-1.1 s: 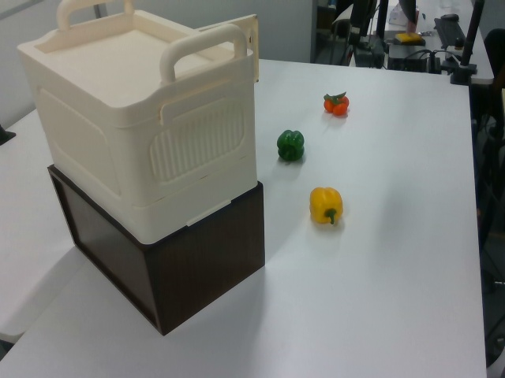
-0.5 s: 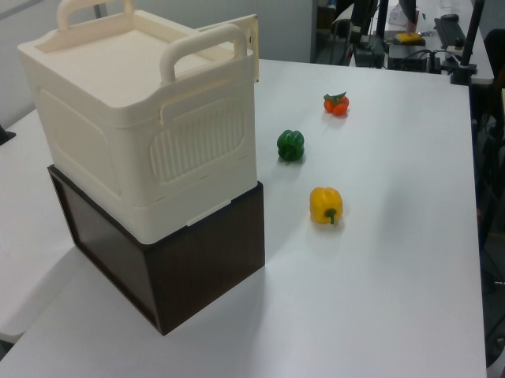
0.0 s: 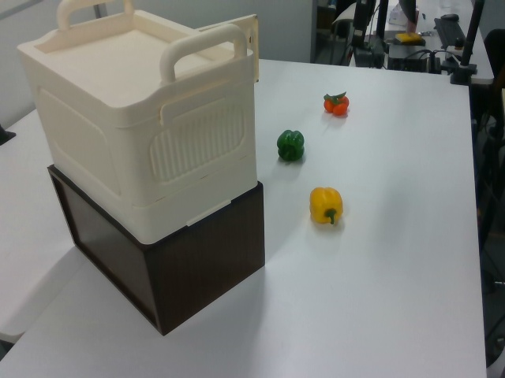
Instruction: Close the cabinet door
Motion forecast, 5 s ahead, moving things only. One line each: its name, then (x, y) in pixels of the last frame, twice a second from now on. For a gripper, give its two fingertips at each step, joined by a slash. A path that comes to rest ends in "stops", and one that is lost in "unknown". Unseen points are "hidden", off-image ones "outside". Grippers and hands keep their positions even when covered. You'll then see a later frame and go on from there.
cream cabinet door: (208, 62) (208, 62) (208, 62) (208, 62) (208, 62) (208, 63) (214, 68) (218, 75) hidden hidden hidden
gripper: (359, 43)/(357, 47) (344, 44)/(344, 44) (304, 27)/(303, 27) (274, 18)/(273, 18) (248, 27)/(248, 27) (243, 30)/(243, 30) (240, 45)/(240, 45) (246, 67)/(246, 67) (239, 89)/(239, 89) (233, 109)/(233, 109) (229, 116)/(229, 116)

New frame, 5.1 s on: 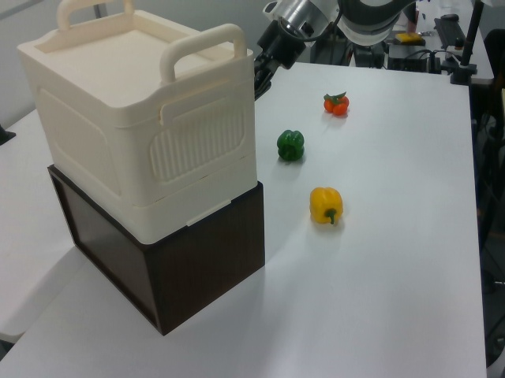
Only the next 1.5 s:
gripper: (229, 115)/(229, 115) (255, 109)/(254, 109) (322, 81)/(313, 86) (375, 50)/(364, 59)

